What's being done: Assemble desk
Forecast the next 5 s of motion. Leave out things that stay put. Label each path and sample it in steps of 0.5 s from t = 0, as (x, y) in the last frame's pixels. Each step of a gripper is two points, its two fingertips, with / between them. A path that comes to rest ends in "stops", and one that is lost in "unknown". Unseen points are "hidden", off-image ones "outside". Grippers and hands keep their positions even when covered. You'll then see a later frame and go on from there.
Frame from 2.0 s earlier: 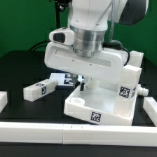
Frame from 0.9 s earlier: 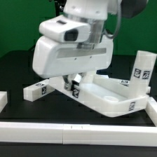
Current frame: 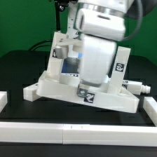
white desk top: (87, 91) (93, 98) (99, 106) (104, 110) (105, 110) (107, 110) (106, 111) stops
white desk leg: (119, 71) (126, 77) (134, 83) (137, 84) (139, 85) (141, 86) (139, 85) stops
white desk leg: (56, 56) (62, 61) (68, 66) (71, 72) (73, 73) (76, 73) (73, 78) (72, 80) stops
gripper: (82, 95)/(82, 94) (88, 98)/(88, 97) (93, 110)/(93, 109) (96, 117)/(96, 115) (101, 118)/(101, 116) (101, 119)/(101, 117) (99, 102)/(101, 89) (87, 86)/(102, 78) (93, 49)/(117, 51) (97, 45)/(118, 46) (109, 40)/(125, 40)

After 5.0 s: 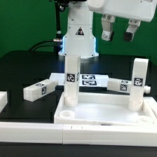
white desk leg: (128, 86) (128, 86) (128, 86) (128, 86) (128, 86) (128, 86) (128, 86) (128, 86) (123, 85) (99, 75) (75, 65)
gripper: (109, 40)/(125, 40) (104, 59)/(119, 56) (112, 67)/(126, 64) (116, 74)/(132, 69) (121, 76)/(136, 72) (127, 77)/(136, 73) (118, 81)/(126, 76) (118, 89)/(126, 84) (120, 88)/(124, 86) (96, 76)/(96, 73) (87, 73)/(85, 70)

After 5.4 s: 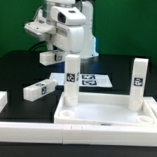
white desk leg: (55, 57) (51, 64) (47, 71) (32, 70) (23, 78) (26, 81) stops
gripper: (57, 60)/(52, 57) (59, 70)/(52, 66) (48, 76)/(41, 71) (34, 74)/(28, 70) (22, 82)/(16, 77) (25, 84)/(17, 77) (24, 69)/(21, 58) (25, 69)/(31, 60) (12, 66)/(32, 61) (15, 67)/(37, 65) (13, 71)/(37, 70)

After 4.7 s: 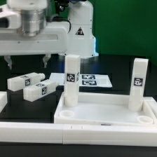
white desk leg: (40, 90) (40, 90) (40, 90) (40, 90) (40, 90) (40, 90) (40, 90) (41, 90) (38, 79) (33, 63) (26, 59)
gripper: (15, 69)/(40, 67) (17, 71)/(41, 72) (15, 71)/(34, 73) (16, 71)/(35, 73) (20, 76)/(37, 79) (23, 77)/(42, 80) (29, 85)/(47, 89) (31, 87)/(45, 90) (34, 87)/(42, 89) (26, 63)/(35, 64) (18, 58)/(27, 58)

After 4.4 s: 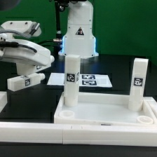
white desk leg: (34, 64) (27, 60) (20, 56) (62, 60) (104, 64) (140, 68) (151, 73) (156, 76) (153, 83) (149, 89) (151, 93)
gripper: (27, 63)/(35, 64) (21, 63)/(31, 63) (14, 49)/(25, 48) (68, 42)/(83, 42) (93, 50)/(110, 50) (137, 55)/(154, 56) (149, 58)/outside (154, 63)/outside (144, 71)/outside (143, 75)/outside (143, 81)/outside

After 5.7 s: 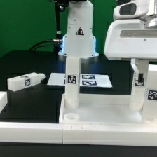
white desk leg: (153, 95) (153, 95) (153, 95) (155, 96) (156, 97) (154, 95) (155, 95) (155, 95) (156, 95) (154, 95) (153, 95)
gripper: (145, 82)/outside (135, 76)/outside (133, 65)/outside (155, 80)/outside (144, 78)/outside (151, 79)/outside (148, 79)/outside outside (154, 77)/outside (146, 78)/outside (141, 78)/outside

